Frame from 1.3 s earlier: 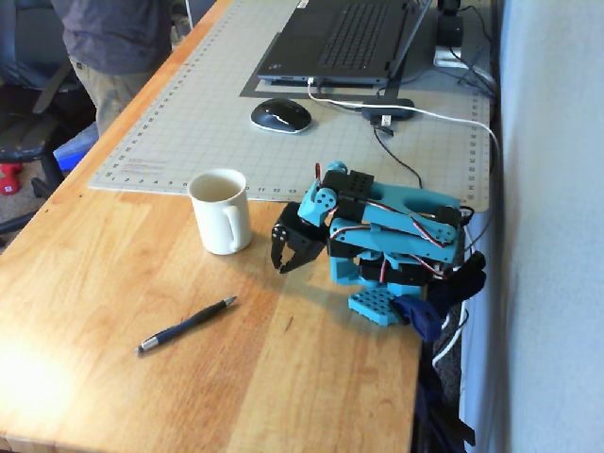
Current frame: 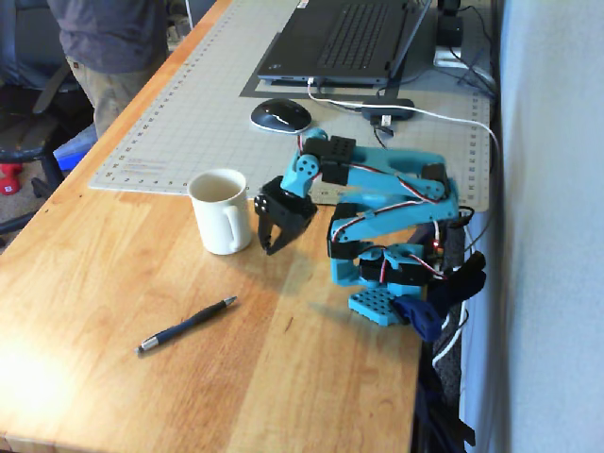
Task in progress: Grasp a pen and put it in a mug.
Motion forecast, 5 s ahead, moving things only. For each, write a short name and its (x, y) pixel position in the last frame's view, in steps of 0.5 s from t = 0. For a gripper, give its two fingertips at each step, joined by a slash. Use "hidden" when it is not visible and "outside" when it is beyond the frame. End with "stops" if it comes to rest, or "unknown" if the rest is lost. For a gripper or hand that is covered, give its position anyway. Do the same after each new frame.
blue and black pen: (186, 325) (186, 325) (186, 325) (186, 325) (186, 325) (186, 325) (187, 327) (162, 313) (172, 251) (182, 189) (192, 127)
gripper: (266, 254)/(266, 254) (228, 271)/(220, 256) (197, 313)/(190, 295) (190, 326)/(184, 307) (198, 326)/(193, 308) (204, 332)/(199, 316) (203, 331)/(201, 325) (178, 318)/(176, 312) (97, 258)/(97, 252) (134, 137)/(137, 131) (188, 143)/(193, 137)

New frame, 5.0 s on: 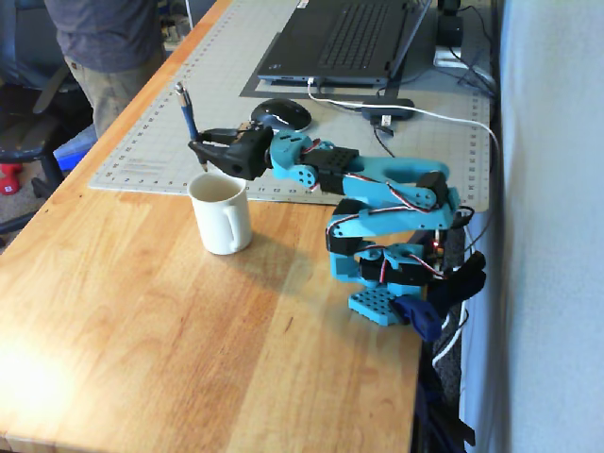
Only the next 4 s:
blue and black pen: (192, 127) (206, 148) (215, 176) (212, 194) (210, 203) stops
gripper: (188, 143)/(193, 137) (205, 163)/(209, 158) (204, 163)/(215, 151) (188, 146)/(192, 138) (184, 177)/(183, 177) (229, 228)/(229, 228) (268, 267)/(268, 266) (278, 272)/(278, 272) unknown

